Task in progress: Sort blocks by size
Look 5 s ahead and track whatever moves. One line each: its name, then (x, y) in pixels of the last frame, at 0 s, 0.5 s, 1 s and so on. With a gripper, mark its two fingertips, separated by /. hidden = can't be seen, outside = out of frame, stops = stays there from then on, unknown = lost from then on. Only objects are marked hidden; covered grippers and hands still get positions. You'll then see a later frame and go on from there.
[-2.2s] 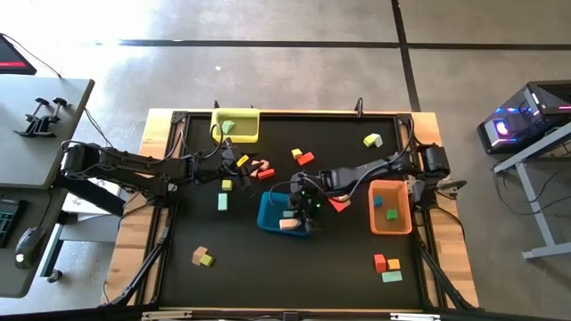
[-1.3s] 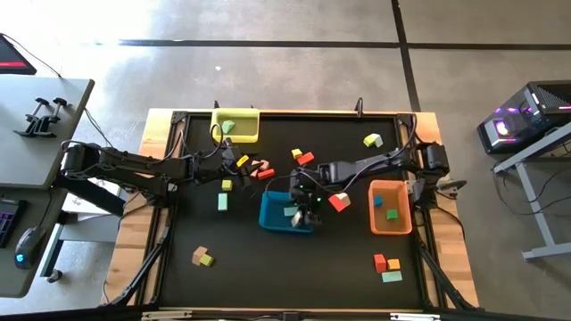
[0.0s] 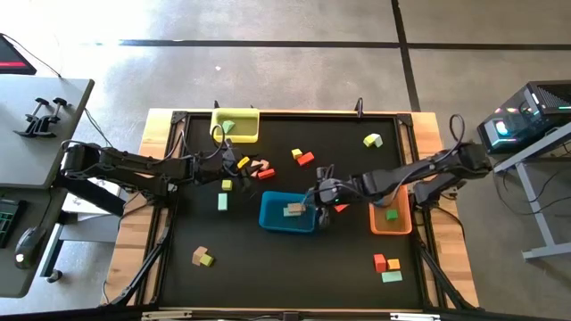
yellow triangular block: (297, 153) (297, 153) (297, 153) (297, 153) (297, 153) (297, 153) hidden hidden hidden (234, 136) (234, 136)
left gripper: (259, 154)/(263, 164) (260, 154)/(264, 163) (270, 156)/(270, 168) (284, 160)/(280, 175) (291, 155)/(285, 168) (297, 151)/(291, 162) (283, 150)/(278, 160) (260, 145)/(256, 153) (238, 132)/(233, 139) (240, 131)/(233, 142) (243, 142)/(239, 154)
right gripper: (302, 201)/(306, 213) (319, 184)/(319, 195) (328, 180)/(326, 191) stops

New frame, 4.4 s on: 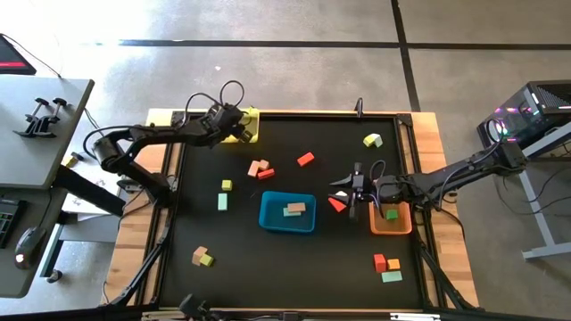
left gripper: (239, 129)/(232, 140) (242, 140)/(238, 151) (246, 151)/(243, 163) (249, 162)/(249, 174) stops
right gripper: (328, 184)/(327, 194) (328, 184)/(327, 194) (328, 184)/(327, 194) (328, 184)/(327, 194) (328, 184)/(327, 194) (330, 183)/(329, 193) (340, 186)/(337, 196) (353, 205)/(353, 215) (366, 231)/(371, 242) (376, 248)/(385, 259) (381, 254)/(393, 263)

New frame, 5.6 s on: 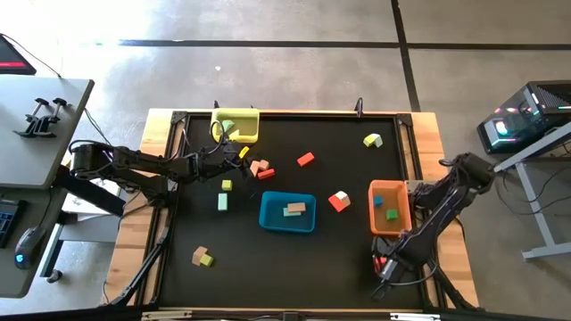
left gripper: (250, 162)/(250, 174) (250, 162)/(250, 174) (250, 162)/(250, 174) (250, 162)/(250, 174) (250, 162)/(250, 174) (250, 162)/(250, 174) (250, 162)/(250, 174) (254, 156)/(256, 167) (263, 159)/(266, 171) (266, 188)/(266, 201) (241, 204)/(237, 219)
right gripper: (385, 260)/(400, 266) (385, 262)/(399, 266) (385, 262)/(398, 265) (385, 252)/(395, 256) (381, 229)/(392, 232) (381, 213)/(392, 218) (378, 212)/(392, 217) (367, 212)/(373, 221) (342, 219)/(335, 235) (308, 232)/(302, 251) (278, 221)/(278, 239)

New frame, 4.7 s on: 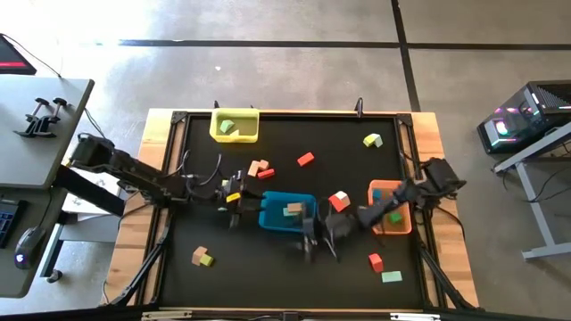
left gripper: (265, 197)/(265, 210) (225, 209)/(218, 226) (204, 224)/(192, 235) (213, 217)/(200, 231) (220, 205)/(211, 220) (224, 199)/(217, 214) (223, 202)/(214, 218) (215, 217)/(205, 231) (208, 232)/(196, 244) (203, 245)/(189, 256) (207, 248)/(194, 259)
right gripper: (289, 224)/(287, 245) (271, 218)/(271, 235) (271, 223)/(273, 239) (271, 223)/(273, 239) (271, 223)/(273, 239) (271, 223)/(273, 239) (271, 223)/(273, 239) (273, 223)/(275, 239) stops

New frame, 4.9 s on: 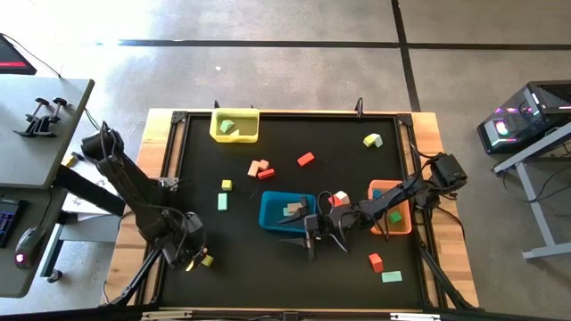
wooden triangular block: (199, 256) (203, 256) (206, 252) (207, 242) (207, 237) (208, 238) (211, 229) (214, 220) (231, 167) (231, 138) (230, 134)
left gripper: (206, 248)/(193, 259) (209, 250)/(197, 259) (210, 248)/(200, 255) (210, 240)/(202, 246) (211, 235)/(203, 242) (213, 235)/(205, 242) (215, 226)/(208, 233) (217, 217)/(211, 225) (232, 163)/(231, 172) (231, 134)/(234, 142) (231, 140)/(234, 149)
right gripper: (277, 223)/(279, 240) (277, 223)/(279, 240) (277, 223)/(279, 240) (277, 223)/(279, 240) (277, 223)/(279, 240) (277, 223)/(279, 240) (277, 223)/(279, 240) (277, 223)/(279, 240) (277, 223)/(279, 240) (277, 219)/(278, 236) (274, 206)/(273, 223)

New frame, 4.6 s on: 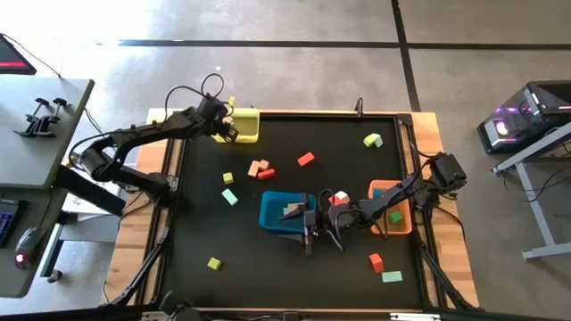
left gripper: (229, 130)/(233, 138) (231, 142)/(234, 152) (233, 154)/(235, 166) (236, 166)/(236, 179) (232, 190)/(224, 212) (229, 207)/(216, 233) (227, 210)/(216, 234) (227, 210)/(216, 234) (227, 210)/(216, 234) (226, 212)/(216, 235) (226, 216)/(215, 238)
right gripper: (277, 218)/(277, 235) (273, 203)/(272, 219) (269, 188)/(267, 203) (264, 172)/(262, 187) (264, 165)/(261, 181) (264, 161)/(260, 177) (264, 162)/(262, 175) (265, 162)/(262, 174) (265, 162)/(262, 172) (283, 168)/(281, 177) (327, 183)/(329, 192)

